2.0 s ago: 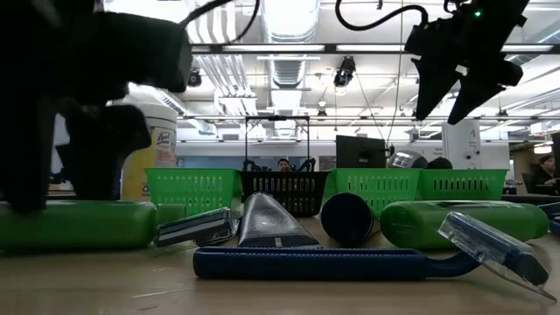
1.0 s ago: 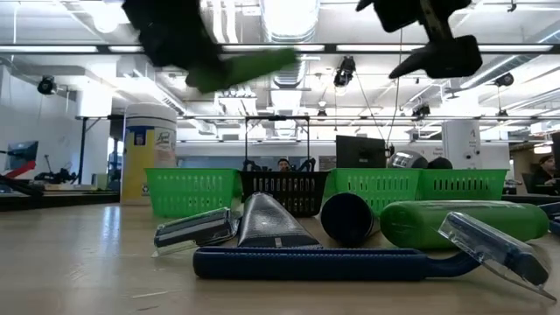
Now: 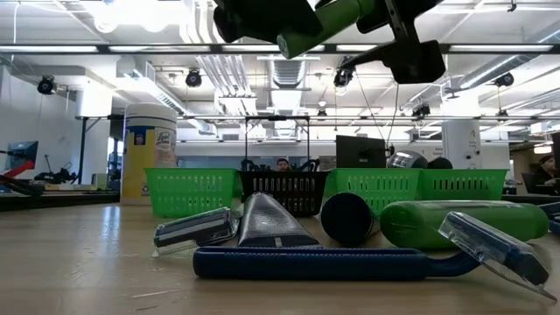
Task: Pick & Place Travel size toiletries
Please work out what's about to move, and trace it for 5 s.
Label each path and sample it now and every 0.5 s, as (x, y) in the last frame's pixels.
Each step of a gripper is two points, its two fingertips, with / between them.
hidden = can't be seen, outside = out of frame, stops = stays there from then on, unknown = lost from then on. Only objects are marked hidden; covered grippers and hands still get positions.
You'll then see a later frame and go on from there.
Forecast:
green travel bottle: (329, 23) (333, 50) (367, 122) (359, 178) (366, 201) stops
dark gray squeeze tube: (272, 223) (272, 223) (272, 223) (272, 223) (272, 223) (273, 223) (277, 224) (280, 224) (278, 212) (269, 182) (260, 152)
robot's left gripper: (303, 49)/(311, 37) (289, 67)/(303, 51) (237, 91)/(262, 74) (220, 117)/(239, 100) (244, 140)/(203, 128) (279, 141)/(231, 146) (280, 179)/(248, 186) (271, 200)/(240, 206) (263, 195)/(227, 200) (255, 214)/(219, 218) (245, 185)/(225, 185)
robot's right gripper: (317, 8)/(342, 65) (327, 41)/(334, 56) (362, 113)/(371, 116) (348, 133)/(370, 135) (495, 84)/(478, 102) (514, 102)/(500, 116) (511, 103)/(508, 118) (513, 108)/(510, 123) (515, 118)/(514, 131) stops

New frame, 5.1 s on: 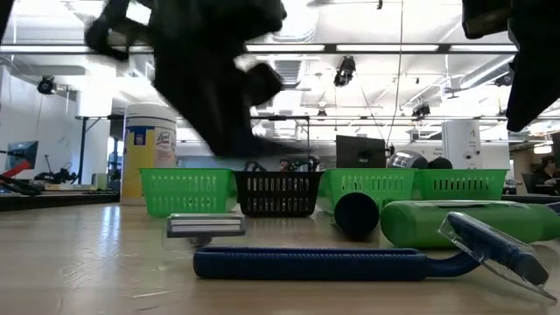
dark gray squeeze tube: (258, 146) (277, 104) (277, 169) (277, 202) stops
dark tube with round cap: (356, 216) (356, 216) (356, 216) (356, 216) (356, 216) (356, 216) (356, 216) (336, 179) (302, 117) (280, 151) (279, 196)
robot's left gripper: (237, 149)/(221, 145) (257, 106)/(270, 94) (260, 157)/(281, 141) (266, 106)/(282, 73) (163, 126)/(175, 104) (124, 113)/(124, 97) (83, 81)/(66, 55) (77, 81)/(54, 55) (70, 78)/(40, 52) (84, 79)/(65, 54) (64, 69)/(8, 42)
robot's right gripper: (515, 120)/(516, 132) (490, 130)/(503, 136) (484, 120)/(498, 127) (500, 104)/(486, 128) (483, 109)/(477, 134) (433, 79)/(461, 123) (316, 144)/(387, 176) (309, 213)/(382, 221) (312, 184)/(342, 189) (272, 151)/(298, 157) (272, 107)/(322, 125)

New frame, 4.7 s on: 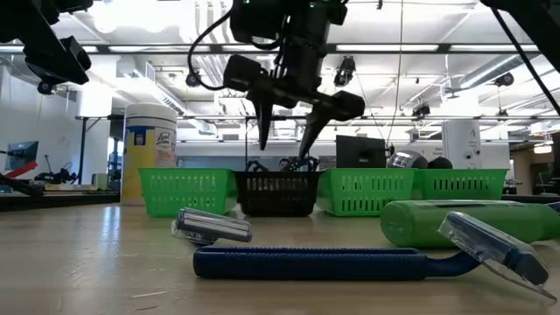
blue disposable razor: (209, 228) (209, 228) (209, 228) (204, 226) (192, 221) (205, 95) (198, 138) (191, 180) (186, 206) stops
blue disposable razor: (374, 259) (374, 259) (374, 259) (374, 259) (374, 259) (374, 259) (374, 259) (374, 259) (374, 259) (374, 259) (388, 261)
robot's left gripper: (81, 80)/(61, 55) (77, 76)/(3, 59) (188, 162)/(131, 156) (212, 238)/(165, 238) (176, 218)/(175, 218) (203, 97)/(203, 97) (180, 161)/(189, 155) (202, 54)/(188, 27) (267, 129)/(253, 105) (284, 224)/(258, 234) (290, 266)/(278, 282)
robot's right gripper: (264, 147)/(300, 156) (340, 100)/(401, 112) (486, 37)/outside (518, 59)/outside (525, 72)/outside (491, 68)/(529, 78) (478, 63)/(513, 76) (475, 51)/(514, 71) (498, 63)/(552, 77) (506, 66)/outside (517, 88)/outside

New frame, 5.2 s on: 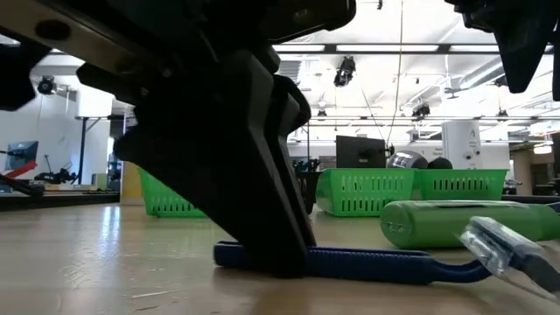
blue disposable razor: (393, 262) (266, 185) (194, 120) (199, 169) (193, 197) (192, 203) stops
green travel bottle: (471, 224) (471, 224) (471, 224) (471, 224) (471, 224) (471, 224) (460, 206) (407, 117) (354, 28) (357, 77) (359, 126)
robot's left gripper: (292, 270)/(290, 273) (223, 166)/(223, 166) (186, 118)/(186, 118) (189, 155)/(201, 146) (189, 82)/(187, 57) (178, 82)/(175, 56) (182, 82)/(181, 56) (172, 51)/(155, 22) (255, 4)/(237, 6) (245, 23)/(234, 24) (179, 49)/(166, 42)
robot's right gripper: (522, 93)/outside (491, 57)/(526, 70) (498, 82)/(535, 91) (501, 87)/(536, 96) (553, 25)/(512, 80) outside/(494, 167) (537, 264)/(469, 246) (438, 131)/(429, 146) (368, 13)/(369, 49) (394, 60)/(395, 82) (345, 154)/(361, 160)

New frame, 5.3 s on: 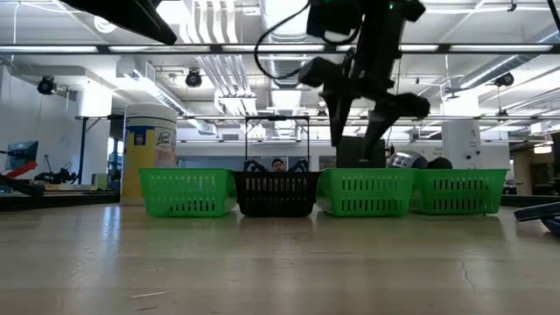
green travel bottle: (361, 155) (365, 183) (366, 190) stops
blue disposable razor: (546, 218) (546, 218) (546, 218) (546, 218) (557, 235) (394, 55) (273, 14) (231, 24) (215, 16) (215, 15) (201, 50)
robot's left gripper: (172, 42)/(159, 34) (166, 46)/(151, 39) (171, 51)/(158, 43) (171, 51)/(159, 43) (172, 50)/(159, 43) (174, 30)/(152, 29) (198, 6)/(179, 21) (173, 19)/(152, 31) (182, 17)/(160, 30) (184, 29)/(180, 32) (171, 56)/(168, 58)
robot's right gripper: (335, 147)/(363, 155) (541, 93)/(480, 114) outside/(521, 169) outside/(536, 231) outside (412, 63)/(410, 69) (274, 10)/(275, 17) (225, 23)/(227, 29) (211, 12)/(213, 18) (211, 6)/(213, 12) outside/(230, 25)

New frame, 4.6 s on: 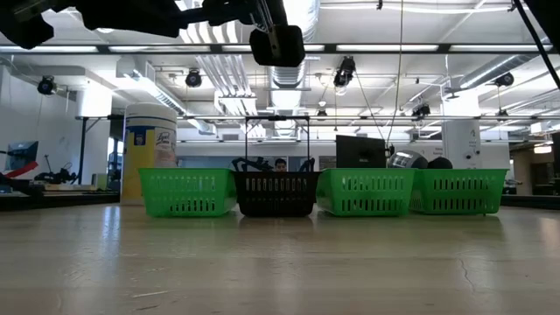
blue disposable razor: (215, 15) (197, 58) (180, 102) (188, 129) (208, 135) (197, 156) (193, 199) stops
robot's left gripper: (185, 31)/(181, 34) (164, 66)/(161, 68) (159, 82)/(161, 80) (190, 131)/(192, 128) (212, 120)/(214, 117) (187, 149)/(190, 146) (179, 163)/(195, 149) (199, 36)/(197, 3) (230, 49)/(229, 40) (172, 77)/(175, 75) (170, 31)/(174, 31)
robot's right gripper: (211, 4)/(214, 11) outside/(241, 28) outside/(358, 18) (356, 23)/(387, 39) (367, 23)/(395, 38) (366, 23)/(398, 39) (368, 24)/(397, 39) outside (313, 60)/(324, 76) (350, 83)/(363, 83) (336, 29)/(348, 29)

